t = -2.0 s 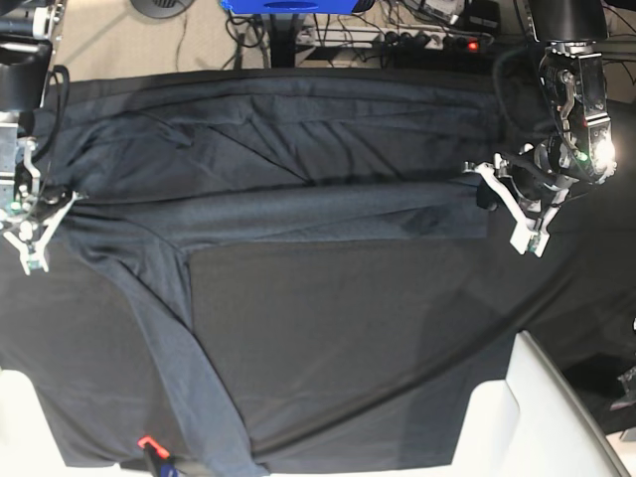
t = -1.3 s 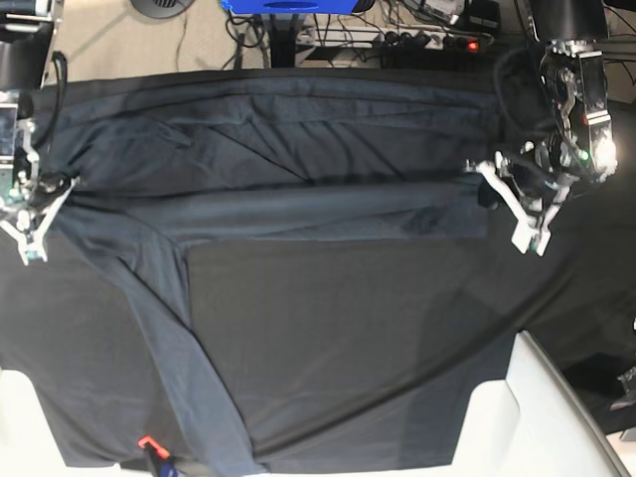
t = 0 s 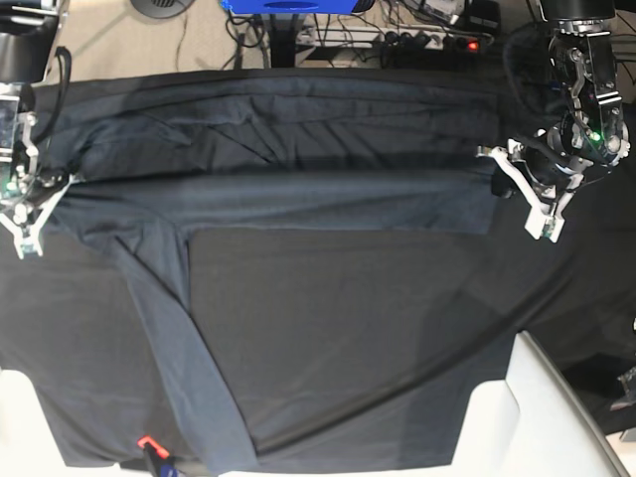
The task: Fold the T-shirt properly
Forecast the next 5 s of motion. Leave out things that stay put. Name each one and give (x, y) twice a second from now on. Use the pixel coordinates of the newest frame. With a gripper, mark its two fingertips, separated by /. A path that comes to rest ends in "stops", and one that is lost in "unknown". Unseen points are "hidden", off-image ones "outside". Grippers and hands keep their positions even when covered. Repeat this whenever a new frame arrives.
robot's left gripper: (499, 195)/(498, 195) (489, 181)/(488, 181) (474, 178)/(473, 177) (475, 172)/(474, 172) (476, 167)/(475, 167) (477, 165)/(475, 165) (529, 190)/(492, 182) (500, 179)/(500, 179) (499, 178)/(499, 178) (496, 166)/(496, 166) (505, 173)/(505, 173)
robot's right gripper: (42, 202)/(41, 202) (42, 201)/(41, 202) (42, 201)/(41, 201) (38, 202)/(37, 202) (38, 198)/(37, 198) (46, 196)/(28, 198) (16, 231)/outside (24, 245)/(23, 245) (36, 231)/(35, 231) (25, 228)/(24, 228) (1, 283)/outside

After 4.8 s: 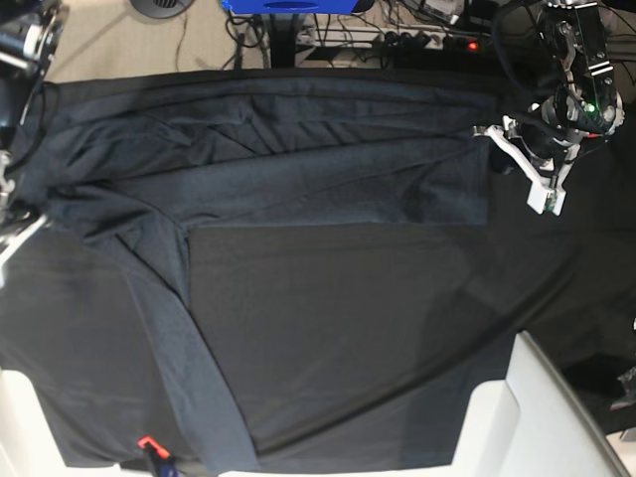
dark navy long-sleeved T-shirt: (247, 185) (247, 185) (247, 185) (247, 185) (248, 183) (249, 179) (249, 174) stops
robot's left gripper: (497, 171)/(497, 171) (521, 168)/(521, 168) (522, 157)/(522, 157) (522, 157)/(521, 157) (532, 170)/(532, 170) (536, 174)/(536, 174) (536, 174)/(536, 174) (536, 174)/(536, 174) (537, 174)/(536, 174) (549, 129)/(549, 129) (548, 119)/(548, 119)
robot's right gripper: (19, 235)/(19, 235) (135, 293)/(107, 305) (153, 316)/(122, 318) (150, 306)/(131, 305) (136, 296)/(134, 296) (156, 255)/(154, 255) (169, 191)/(167, 192) (176, 160)/(173, 161) (189, 153)/(168, 159) (186, 282)/(160, 289) (159, 314)/(136, 313)

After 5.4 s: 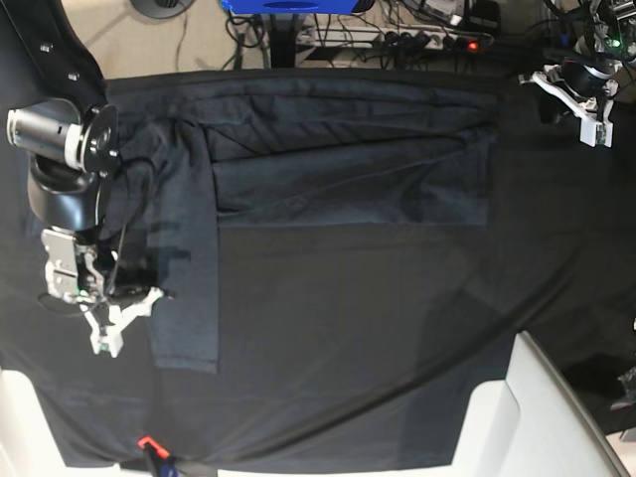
dark navy long-sleeved T-shirt: (249, 172) (249, 171) (253, 164) (256, 158) stops
robot's left gripper: (548, 122)/(548, 122) (548, 122)/(548, 122) (563, 124)/(562, 124) (575, 111)/(575, 111) (581, 96)/(581, 96) (581, 97)/(581, 97) (581, 99)/(581, 99) (580, 99)/(580, 99) (540, 109)/(540, 109) (534, 145)/(498, 153) (499, 162)/(464, 169)
robot's right gripper: (151, 306)/(130, 302) (153, 301)/(152, 301) (235, 252)/(234, 252) (351, 191)/(350, 192) (395, 163)/(394, 164) (434, 140)/(433, 142) (423, 136)/(422, 137) (433, 134)/(412, 164) (290, 194)/(261, 208) (238, 133)/(210, 144) (234, 118)/(207, 129)

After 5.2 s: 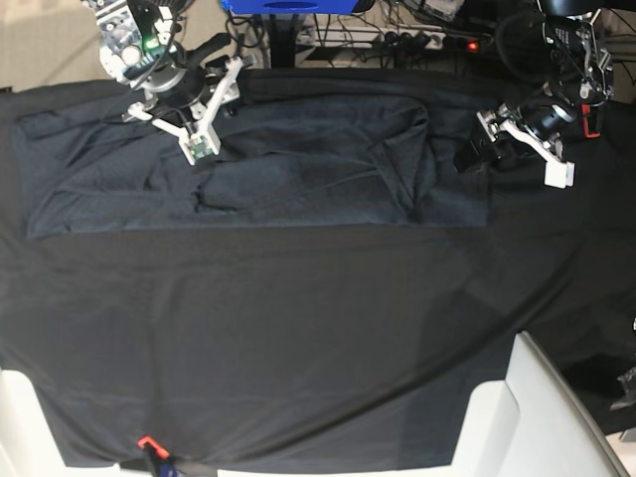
dark navy long-sleeved T-shirt: (256, 157) (256, 157) (254, 156) (266, 155) (281, 156) (269, 156) (252, 156) (246, 156) (244, 156) stops
robot's left gripper: (497, 159)/(462, 166) (462, 165)/(433, 170) (436, 160)/(426, 163) (470, 166)/(467, 166) (508, 175)/(505, 175) (387, 186)/(383, 185) (325, 178)/(321, 177) (306, 187)/(302, 186) (290, 182)/(287, 181) (285, 182)/(282, 181) (267, 178)/(261, 177)
robot's right gripper: (234, 119)/(207, 129) (234, 120)/(207, 130) (234, 121)/(207, 132) (233, 121)/(206, 132) (234, 121)/(207, 132) (233, 123)/(206, 133) (205, 135)/(178, 143) (193, 140)/(165, 147) (193, 145)/(165, 153) stops

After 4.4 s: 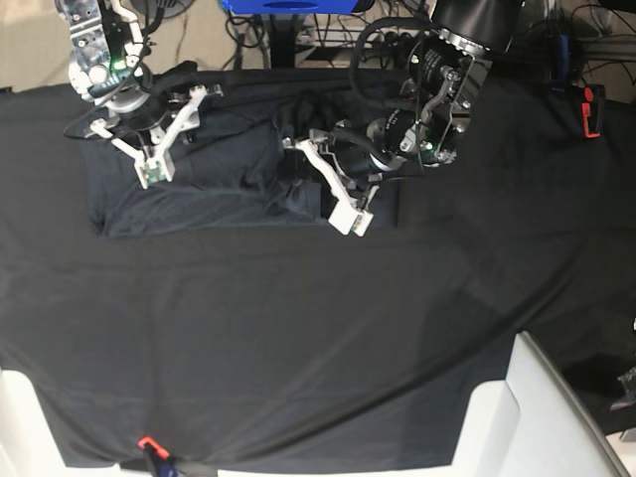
robot's left gripper: (288, 182)/(284, 181) (270, 182)/(266, 181) (270, 194)/(239, 183) (228, 221)/(193, 203) (348, 210)/(347, 210) (364, 199)/(363, 199) (330, 193)/(330, 193) (303, 194)/(303, 194) (258, 169)/(258, 168) (217, 181)/(217, 181) (459, 191)/(459, 191)
robot's right gripper: (193, 145)/(165, 153) (192, 146)/(165, 153) (192, 145)/(165, 153) (191, 146)/(164, 153) (191, 146)/(164, 154) (191, 146)/(163, 153) (192, 144)/(165, 152) (192, 145)/(164, 152) (191, 146)/(164, 153) (153, 154)/(126, 159) (179, 188)/(141, 196)

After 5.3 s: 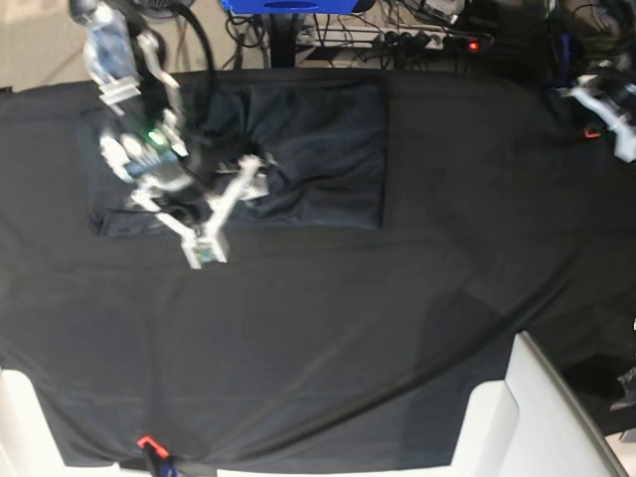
robot's left gripper: (574, 131)/(574, 131) (584, 114)/(584, 114) (583, 115)/(583, 115) (583, 115)/(583, 115) (579, 106)/(579, 106) stops
robot's right gripper: (251, 208)/(201, 220) (212, 206)/(167, 207) (223, 201)/(179, 201) (204, 219)/(198, 219) (214, 223)/(188, 223) (205, 220)/(204, 220) (211, 231)/(207, 231) (189, 232)/(173, 230) (187, 142)/(155, 141) (222, 128)/(190, 129) (211, 133)/(209, 133)

